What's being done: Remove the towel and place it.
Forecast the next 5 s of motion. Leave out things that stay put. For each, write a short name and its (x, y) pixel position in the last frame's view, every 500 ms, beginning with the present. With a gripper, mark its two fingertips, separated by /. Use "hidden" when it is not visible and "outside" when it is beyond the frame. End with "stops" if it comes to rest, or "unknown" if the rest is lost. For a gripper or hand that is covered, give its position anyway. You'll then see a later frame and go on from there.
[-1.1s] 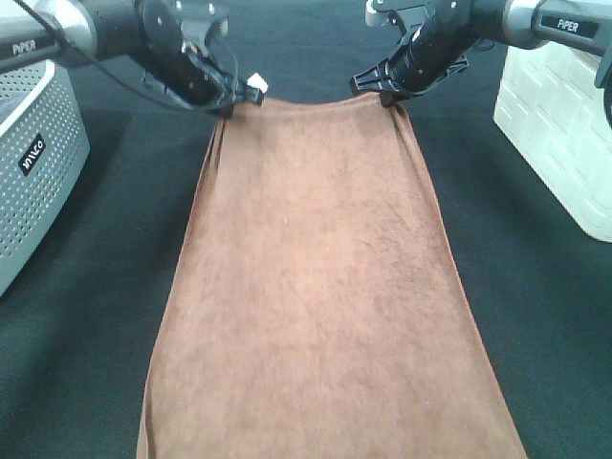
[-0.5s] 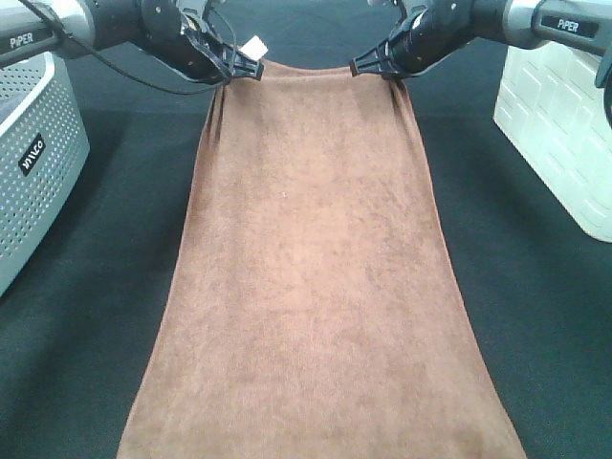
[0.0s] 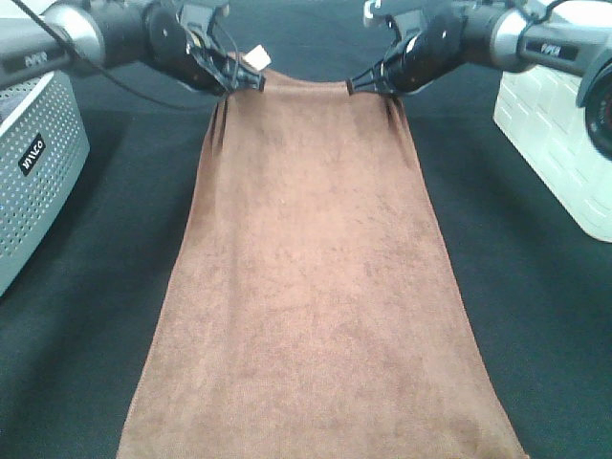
brown towel: (314, 301) (315, 311) stops
left gripper: (224, 96)/(229, 95) (224, 127)/(231, 125) (225, 139)/(232, 137) (224, 137)/(232, 136) (224, 137)/(232, 135) (223, 138)/(232, 136) (224, 135)/(232, 132) (212, 61)/(219, 56) outside (37, 21)/(43, 17) outside
right gripper: (386, 97)/(392, 96) (388, 124)/(394, 124) (390, 131)/(397, 131) (394, 130)/(401, 130) (397, 129)/(404, 130) (399, 126)/(408, 127) (405, 94)/(413, 95) (456, 22)/(465, 23) outside outside outside

